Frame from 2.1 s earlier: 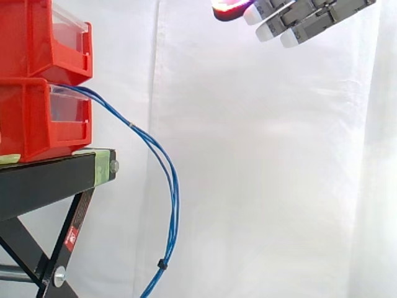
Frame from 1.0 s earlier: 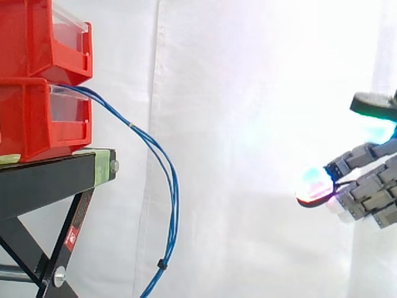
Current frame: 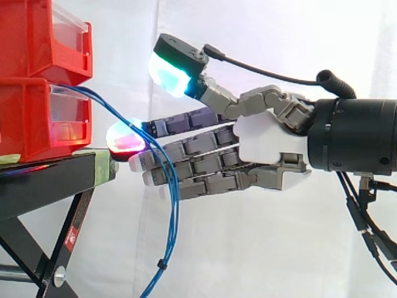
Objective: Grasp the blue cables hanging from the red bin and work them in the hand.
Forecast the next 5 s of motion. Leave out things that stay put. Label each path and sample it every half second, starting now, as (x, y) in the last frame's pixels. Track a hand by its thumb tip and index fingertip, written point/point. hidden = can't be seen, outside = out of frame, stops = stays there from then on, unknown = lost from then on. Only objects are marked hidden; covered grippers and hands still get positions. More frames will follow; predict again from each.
blue cable bundle: (166, 165) (191, 155) (216, 145) (241, 135) (249, 132) (259, 114) (251, 106) (238, 94) (226, 117) (222, 99) (223, 89)
five-fingered robot hand: (156, 72)/(112, 138) (158, 70)/(116, 144) (159, 68)/(120, 150) (160, 66)/(124, 156) (166, 66)/(137, 152) (180, 41)/(160, 113) (175, 51)/(164, 101) (161, 47)/(156, 85) (148, 71)/(143, 108) (141, 47)/(140, 89) (139, 48)/(141, 78)

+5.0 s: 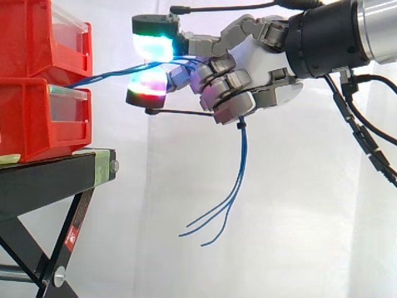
blue cable bundle: (223, 89) (224, 91) (225, 92) (232, 90) (239, 78) (242, 68) (243, 62) (245, 56) (246, 47) (251, 39) (251, 35)
five-fingered robot hand: (139, 48)/(141, 78) (143, 63)/(142, 84) (149, 76)/(143, 90) (157, 82)/(147, 93) (168, 70)/(155, 80) (174, 54)/(160, 64) (176, 44)/(162, 52) (179, 33)/(164, 41) (177, 24)/(161, 24) (179, 0)/(165, 11) (176, 0)/(170, 4)

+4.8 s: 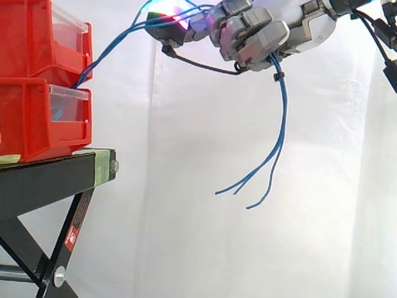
blue cable bundle: (249, 34) (252, 36) (243, 37) (231, 29) (228, 28) (228, 28) (230, 30) (231, 31) stops
five-fingered robot hand: (175, 0)/(169, 1) (177, 0)/(173, 7) (171, 0)/(168, 9) (162, 0)/(161, 2) (160, 0)/(158, 3) (159, 0)/(156, 8) (158, 0)/(156, 12) (158, 0)/(157, 17) stops

